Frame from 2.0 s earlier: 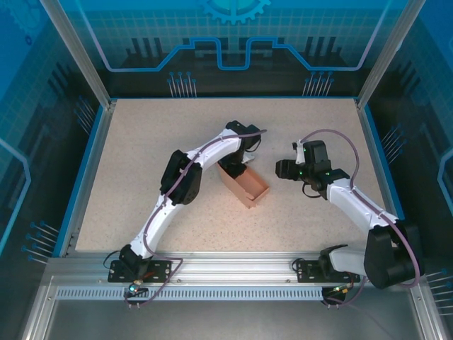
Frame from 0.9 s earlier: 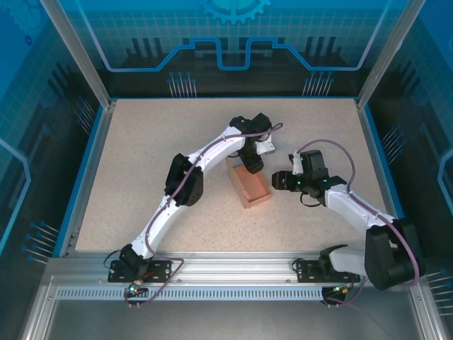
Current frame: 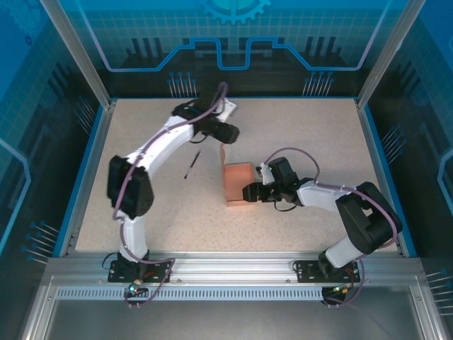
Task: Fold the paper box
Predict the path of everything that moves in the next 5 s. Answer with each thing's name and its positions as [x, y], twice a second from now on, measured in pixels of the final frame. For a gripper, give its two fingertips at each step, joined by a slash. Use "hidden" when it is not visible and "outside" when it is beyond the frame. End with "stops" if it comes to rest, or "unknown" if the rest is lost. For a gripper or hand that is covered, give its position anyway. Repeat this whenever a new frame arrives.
salmon paper box: [237, 180] [232, 179] [231, 178] [236, 176] [242, 173] [249, 170] stops
robot's left gripper: [220, 128]/[234, 136] [174, 138]/[189, 136] [175, 147]/[190, 145] [175, 146]/[190, 143] [176, 145]/[191, 143] [178, 145]/[193, 142] [180, 151]/[195, 148] [191, 157]/[204, 156] [191, 160]/[203, 160] [191, 163]/[199, 164] [191, 164]/[195, 165]
robot's right gripper: [243, 195]/[255, 195] [238, 191]/[250, 190] [239, 166]/[253, 161] [243, 168]/[257, 162] [271, 172]/[285, 170] [268, 174]/[282, 173] [261, 176]/[273, 176] [259, 180]/[271, 180] [261, 176]/[273, 176] stops

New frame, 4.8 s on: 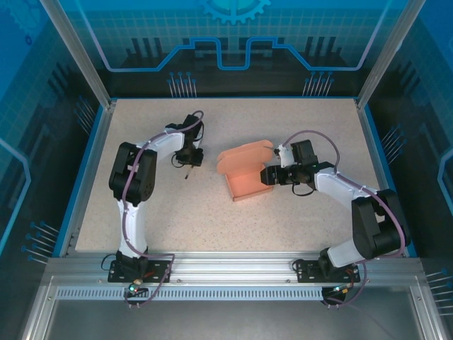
thin black pen: [193, 164] [192, 164] [212, 169] [231, 175] [250, 181] [247, 182] [246, 182] [246, 182] [242, 182] stops
robot's left gripper: [191, 164]/[196, 165] [192, 163]/[194, 163] [193, 142]/[194, 142] [249, 171]/[250, 172] [252, 176]/[253, 178] [247, 179]/[249, 182] [244, 176]/[250, 184] [224, 161]/[236, 169] [189, 159]/[207, 161] [196, 161]/[213, 164] [203, 159]/[217, 165]
robot's right gripper: [261, 177]/[273, 176] [262, 176]/[275, 174] [267, 173]/[280, 170] [284, 172]/[298, 172] [289, 171]/[303, 172] [289, 171]/[303, 173] [285, 172]/[299, 173] [272, 172]/[287, 171] [257, 183]/[269, 183] [262, 174]/[275, 172] [265, 160]/[277, 154]

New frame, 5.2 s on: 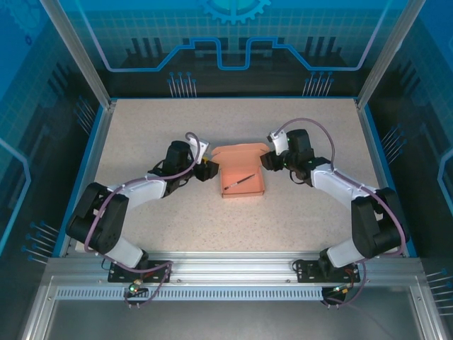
salmon paper box: [241, 170] [241, 169] [242, 166] [241, 164] [243, 159] [243, 163] [244, 166] [244, 168] [243, 173] [241, 178] [241, 181]
thin black pen: [240, 181] [240, 181] [241, 180] [239, 176] [240, 170] [239, 174] [240, 176] stops
robot's left gripper: [207, 160]/[217, 165] [214, 158]/[218, 161] [218, 160]/[219, 161] [219, 155]/[219, 155] [220, 151]/[221, 151] [221, 157]/[221, 157] [221, 162]/[221, 162] [222, 166]/[222, 166] [219, 166]/[220, 166] [218, 171]/[218, 171] [214, 175]/[220, 176]
robot's right gripper: [263, 157]/[273, 152] [264, 156]/[269, 154] [262, 155]/[264, 155] [263, 153]/[263, 153] [262, 149]/[262, 149] [261, 153]/[261, 153] [260, 157]/[261, 157] [261, 159]/[261, 159] [260, 164]/[260, 164] [260, 171]/[260, 171] [261, 174]/[261, 174]

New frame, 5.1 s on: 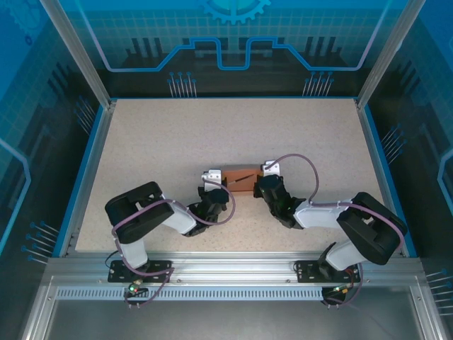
robot's left gripper: [214, 176]/[220, 176] [209, 173]/[224, 174] [202, 166]/[220, 169] [234, 150]/[249, 155] [243, 163]/[256, 168] [241, 170]/[254, 173] [239, 177]/[251, 179] [239, 177]/[251, 180] [236, 174]/[249, 176] [212, 155]/[226, 154] [222, 162]/[234, 161]
robot's right gripper: [262, 174]/[262, 174] [263, 174]/[263, 174] [263, 174]/[263, 174] [264, 173]/[264, 173] [264, 172]/[265, 172] [266, 176]/[273, 175] [276, 168]/[286, 167] [257, 174]/[266, 173] [257, 173]/[266, 172] [251, 179]/[262, 174] [249, 181]/[260, 176]

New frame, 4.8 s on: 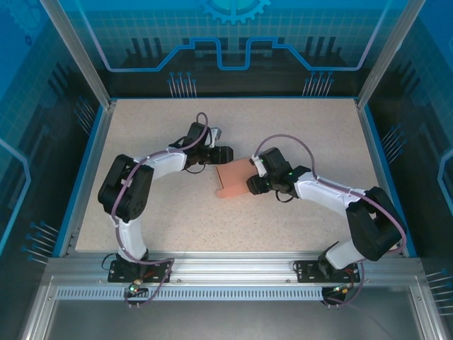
salmon paper box: [239, 177] [243, 178] [246, 177] [248, 176] [246, 174] [242, 172] [240, 170] stops
robot's left gripper: [218, 157]/[231, 156] [221, 168]/[232, 167] [223, 178]/[236, 179] [227, 176]/[236, 175] [229, 173]/[234, 172] [226, 171]/[230, 171] [224, 170]/[230, 169] [224, 170]/[230, 169] [218, 169]/[228, 167] [208, 169]/[222, 172] [222, 174]/[236, 184]
robot's right gripper: [251, 184]/[262, 179] [250, 181]/[261, 176] [263, 175]/[275, 173] [255, 180]/[266, 182] [259, 179]/[262, 180] [255, 174]/[256, 174] [248, 168]/[249, 168] [242, 166]/[244, 166] [237, 163]/[239, 164] [235, 161]/[237, 162] [234, 161]/[236, 161]

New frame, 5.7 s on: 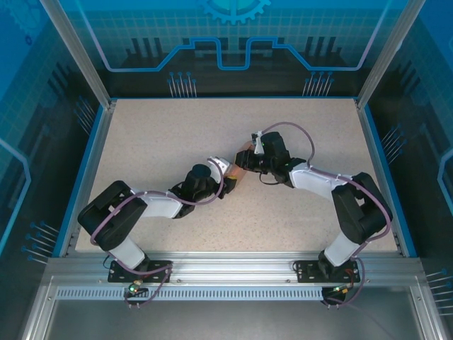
robot's right gripper: [236, 159]/[239, 160] [244, 155]/[253, 155] [252, 148]/[262, 145] [256, 147]/[267, 143] [259, 149]/[266, 140] [261, 150]/[266, 140] [256, 146]/[259, 136] [250, 145]/[251, 140] [249, 143]/[249, 143] stops

